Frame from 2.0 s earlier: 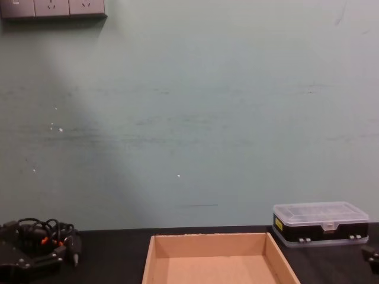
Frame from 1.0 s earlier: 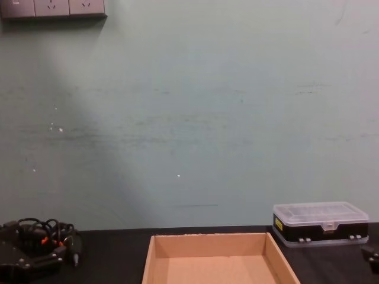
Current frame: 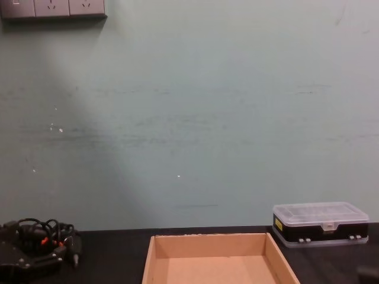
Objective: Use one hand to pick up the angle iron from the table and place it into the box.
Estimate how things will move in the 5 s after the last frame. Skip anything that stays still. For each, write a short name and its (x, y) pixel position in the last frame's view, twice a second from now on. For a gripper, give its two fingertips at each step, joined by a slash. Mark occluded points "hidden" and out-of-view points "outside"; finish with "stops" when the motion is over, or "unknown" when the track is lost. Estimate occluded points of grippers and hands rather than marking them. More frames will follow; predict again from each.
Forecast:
silver angle bracket: hidden hidden hidden hidden hidden hidden hidden hidden (319, 283) (293, 199) (243, 205)
robot's right gripper: (361, 273)/outside outside outside outside outside outside outside outside outside (298, 197)/(300, 194) (241, 198)/(243, 196)

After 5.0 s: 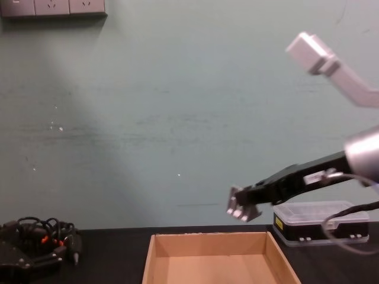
silver angle bracket: (243, 205) (223, 234) (207, 258) (208, 263) (208, 268) (208, 272) stops
robot's right gripper: (241, 198)/(243, 196) (209, 233)/(211, 230) (201, 257)/(203, 254) (201, 261)/(204, 258) (194, 266)/(206, 253) (186, 269)/(210, 242) (196, 229)/(223, 204) (256, 259)/(275, 224) outside/(312, 280) outside outside

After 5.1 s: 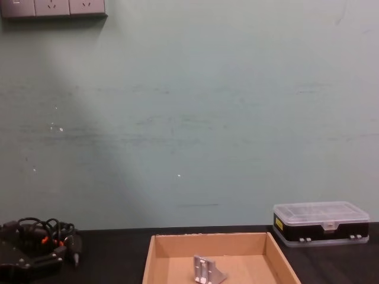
silver angle bracket: hidden hidden hidden hidden hidden hidden (268, 256) (270, 242) (272, 235) (263, 228) (254, 225)
robot's right gripper: outside outside outside outside outside outside (266, 275)/(273, 253) (267, 252)/(276, 234) (266, 242)/(277, 227) (255, 236)/(268, 221) (246, 222)/(259, 210)

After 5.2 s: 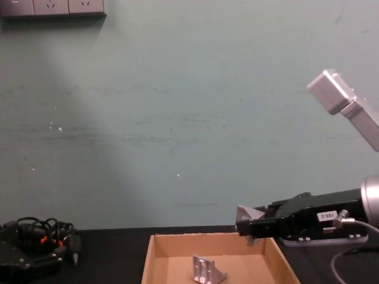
silver angle bracket: (250, 224) (246, 237) (243, 251) (239, 264) (239, 266) (238, 267) (241, 272) (243, 275) stops
robot's right gripper: (242, 228)/(254, 216) (234, 242)/(246, 230) (230, 261)/(242, 246) (230, 273)/(242, 258) (229, 278)/(241, 263) (229, 278)/(241, 263) (229, 278)/(241, 262) outside/(246, 257) outside/(247, 256) (225, 279)/(248, 250) (228, 271)/(250, 241)

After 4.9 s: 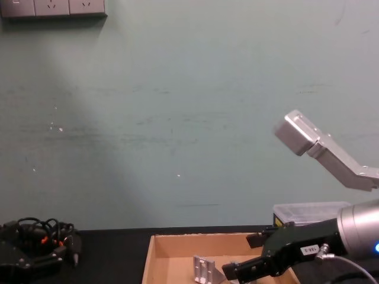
robot's right gripper: (227, 274)/(249, 244) (230, 258)/(253, 228) (225, 232)/(249, 203) (224, 230)/(248, 201) (214, 256)/(239, 223) (203, 283)/(232, 247) outside/(228, 278) outside outside outside outside

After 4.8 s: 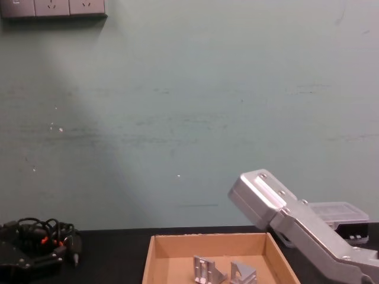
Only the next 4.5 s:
silver angle bracket: hidden hidden hidden (208, 283) (208, 255) (207, 266) hidden hidden hidden hidden
robot's right gripper: outside outside outside outside (196, 252)/(215, 238) (196, 272)/(214, 258) (194, 278)/(213, 264) (185, 283)/(221, 257) (217, 217)/(257, 196) (291, 228)/(334, 207)

